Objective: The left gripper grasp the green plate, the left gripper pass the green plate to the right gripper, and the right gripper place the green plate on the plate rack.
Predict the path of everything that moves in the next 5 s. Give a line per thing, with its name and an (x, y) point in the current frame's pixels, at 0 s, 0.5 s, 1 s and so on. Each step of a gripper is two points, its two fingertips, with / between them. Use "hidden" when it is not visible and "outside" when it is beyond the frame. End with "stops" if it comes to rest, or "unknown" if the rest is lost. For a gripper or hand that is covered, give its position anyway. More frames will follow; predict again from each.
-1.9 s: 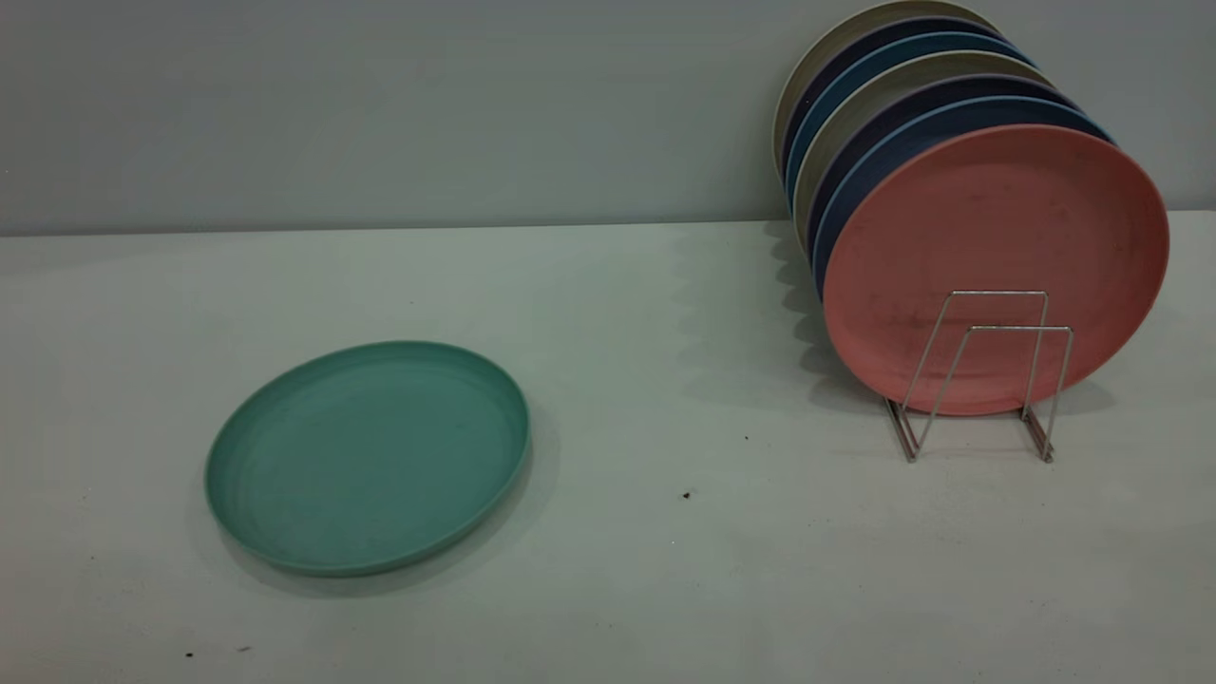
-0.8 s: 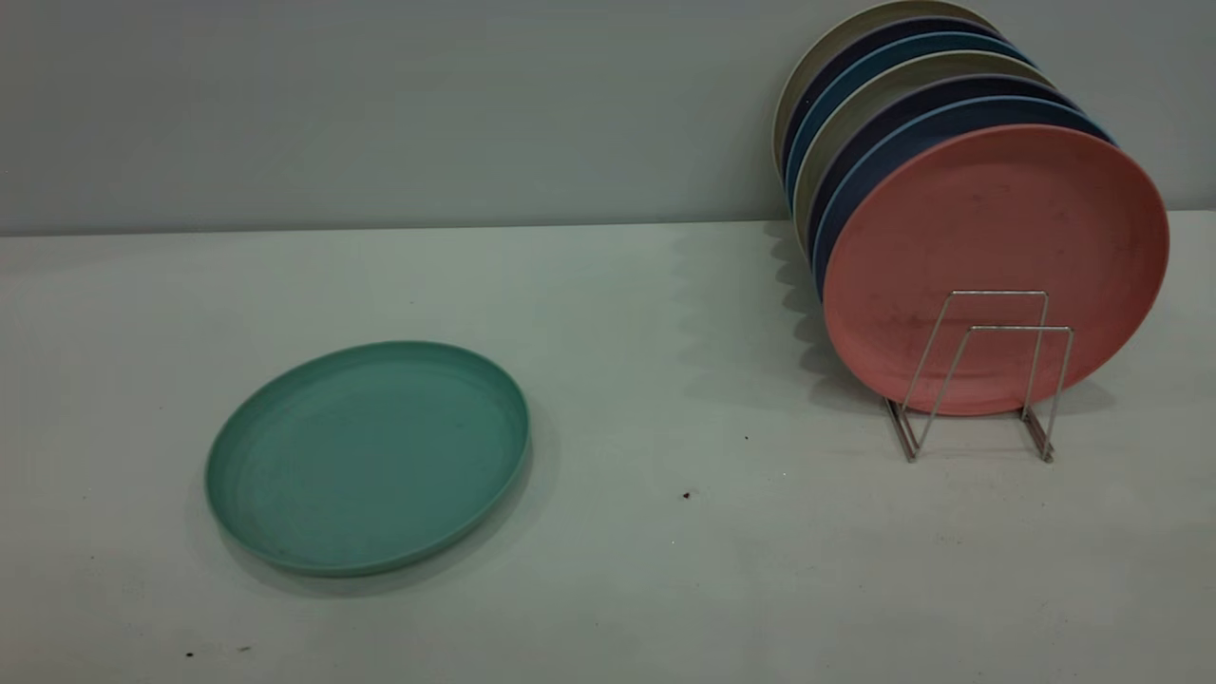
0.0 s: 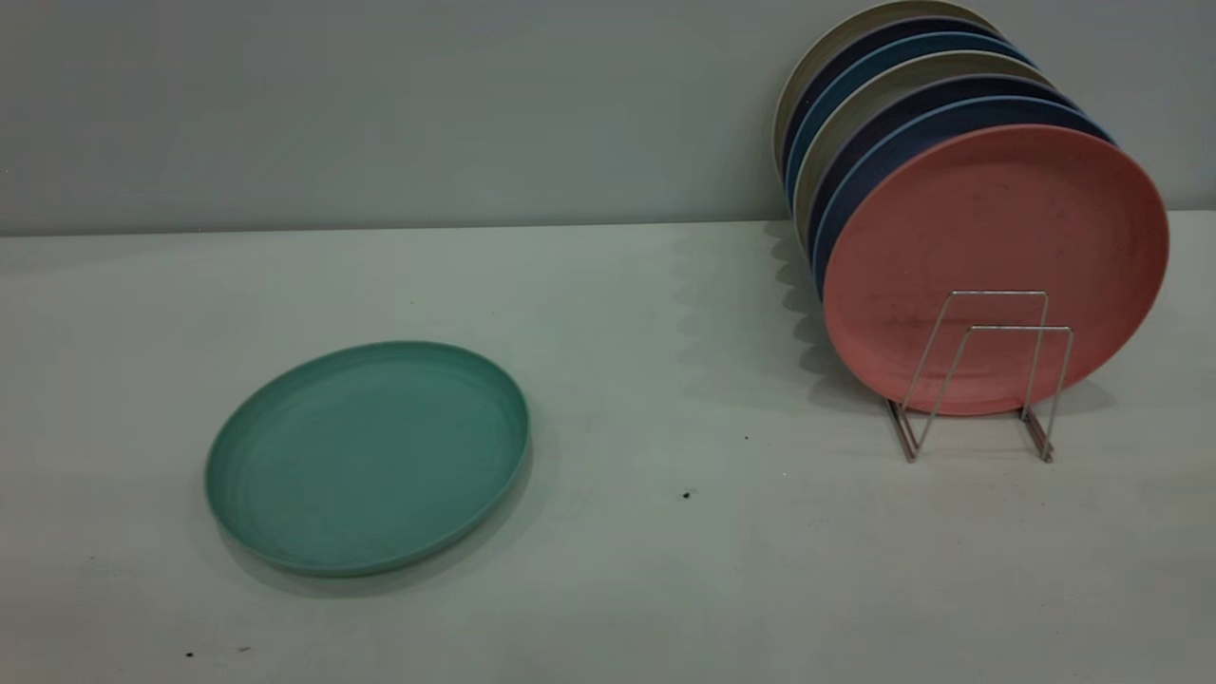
green plate: (369, 458) (369, 458) (369, 458) (372, 457) (380, 455) (388, 452) (398, 395) (466, 331) (584, 324) (687, 361) (763, 376)
robot's left gripper: outside outside (59, 451)/(134, 420) (145, 485)/(202, 443) (182, 495)/(233, 453) (239, 492)/(261, 469) (243, 435)/(245, 434) (326, 334)/(327, 334) (437, 311)/(439, 310) (517, 331)/(519, 331) (583, 339)/(585, 339)
robot's right gripper: outside outside outside outside outside outside outside (1054, 216)/(1108, 234) (902, 286)/(937, 310) (862, 303)/(896, 326) (866, 314)/(900, 335)

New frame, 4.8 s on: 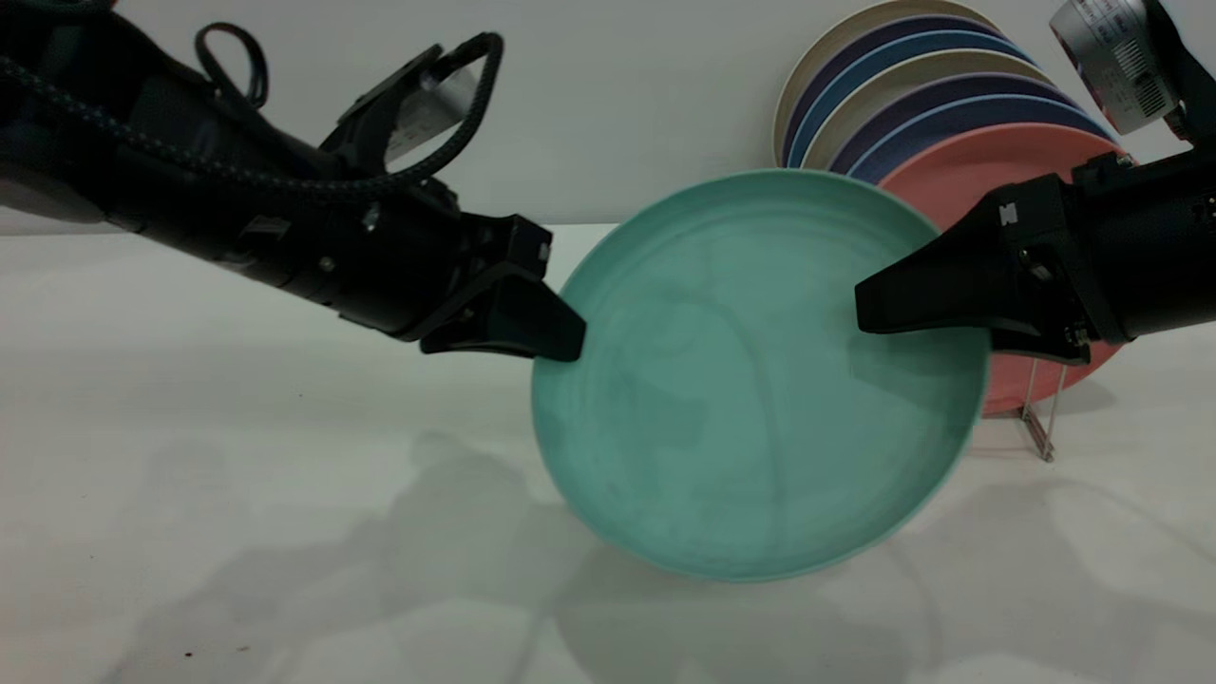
green plate: (760, 374) (769, 381) (778, 388) (792, 404) (901, 394) (1048, 322) (1052, 197) (1050, 147) (1040, 166) (1029, 187) (1011, 227)
robot's left gripper: (579, 341)/(580, 340) (592, 337)/(594, 336) (594, 344)/(637, 331) (440, 387)/(493, 375) (215, 482)/(277, 472) (154, 509)/(225, 502) (154, 506)/(225, 500) stops
robot's right gripper: (864, 310)/(899, 332) (888, 338)/(896, 344) (893, 351)/(901, 356) (896, 356)/(905, 361) (952, 405)/(959, 403) (1132, 189)/(1131, 178) outside (1059, 15)/(1056, 4) (1038, 63)/(1035, 52) (1033, 87)/(1029, 74) (1046, 130)/(1040, 107)

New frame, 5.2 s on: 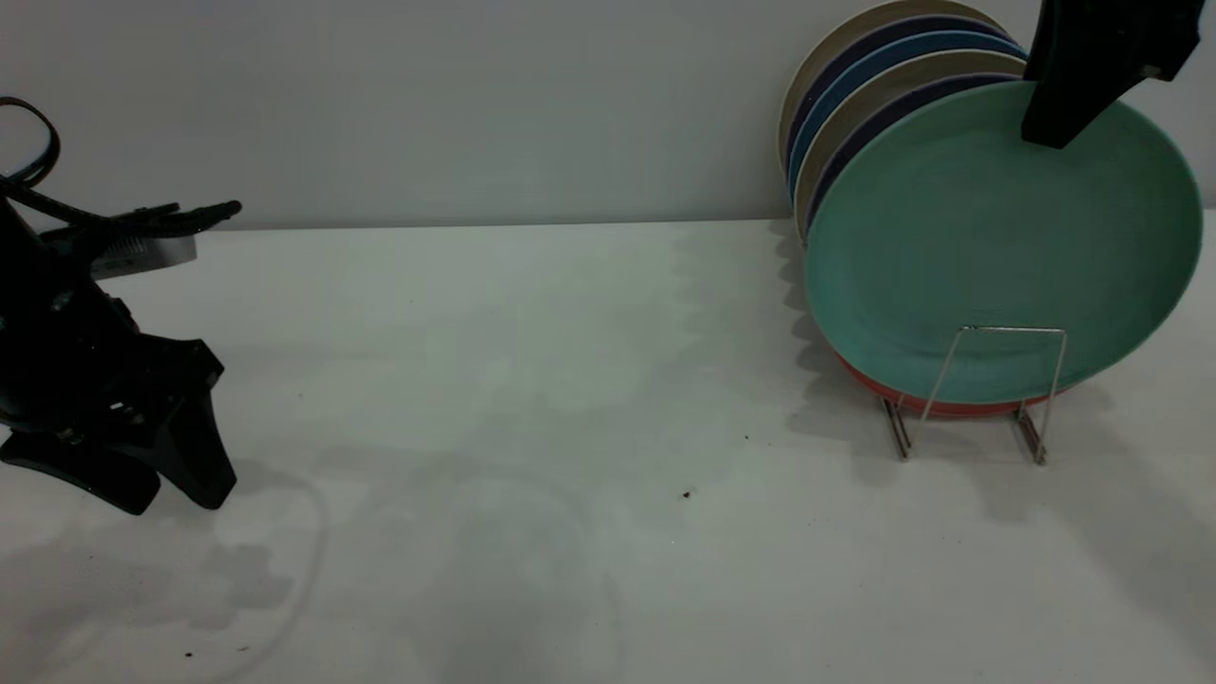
green plate: (1003, 243) (974, 303) (977, 313) stops
robot's left gripper: (153, 498)/(225, 493) (163, 446)/(234, 438) (132, 456)/(204, 454) outside outside outside outside outside outside outside outside
robot's right gripper: (1037, 142)/(1033, 118) (1038, 154)/(1041, 130) (1030, 151)/(1049, 128) (1149, 105)/(1209, 95) outside outside outside outside outside outside outside

